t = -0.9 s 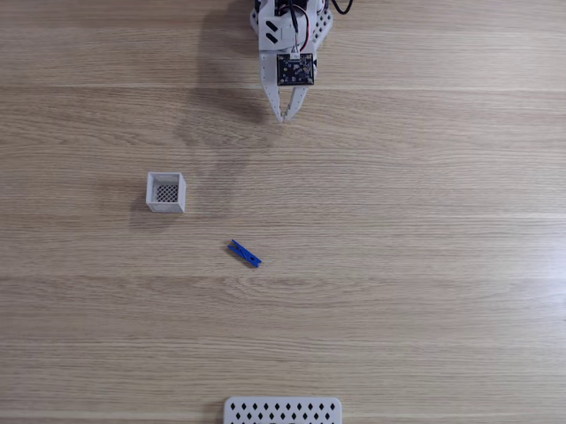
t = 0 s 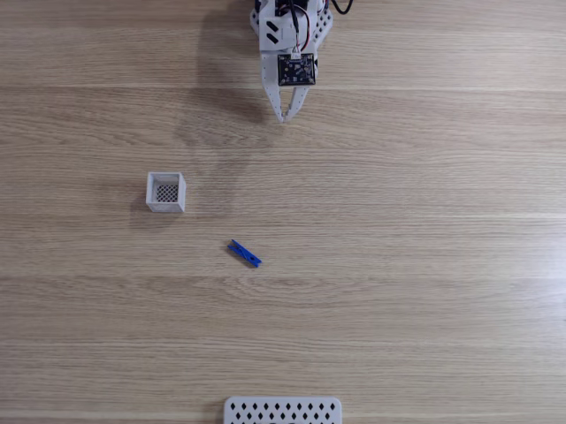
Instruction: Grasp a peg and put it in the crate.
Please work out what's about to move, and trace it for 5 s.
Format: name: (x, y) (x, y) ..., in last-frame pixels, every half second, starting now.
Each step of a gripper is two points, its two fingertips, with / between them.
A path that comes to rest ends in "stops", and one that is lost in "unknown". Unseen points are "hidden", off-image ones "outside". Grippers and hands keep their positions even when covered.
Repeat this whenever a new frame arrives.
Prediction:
blue clothes peg: (245, 254) (245, 254) (245, 254) (245, 254) (245, 254) (245, 254) (245, 254) (245, 254) (244, 256) (240, 249) (193, 203)
gripper: (284, 118)/(284, 118) (284, 118)/(284, 118) (284, 118)/(284, 118) (283, 123)/(283, 122) (267, 147)/(268, 147) (266, 155)/(266, 154) (257, 221)/(257, 221) (236, 248)/(243, 243) (243, 270)/(252, 262) (244, 258)/(248, 255) (200, 229)/(204, 227)

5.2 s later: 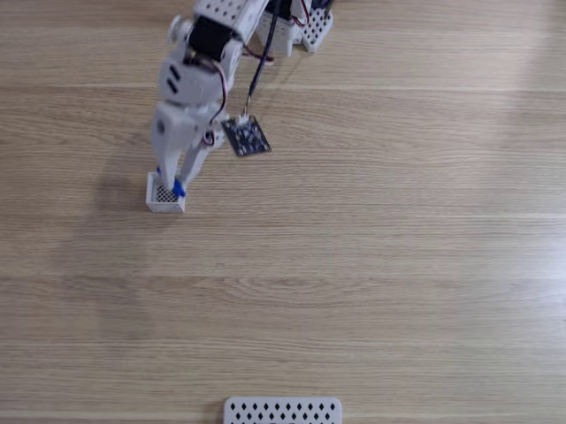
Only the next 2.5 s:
blue clothes peg: (171, 181) (156, 186) (145, 189) (142, 191) (162, 187) (164, 185)
gripper: (174, 193)/(179, 192) (156, 188)/(161, 191) (140, 198)/(144, 201) (137, 194)/(141, 197) (139, 194)/(148, 200) (145, 196)/(146, 196)

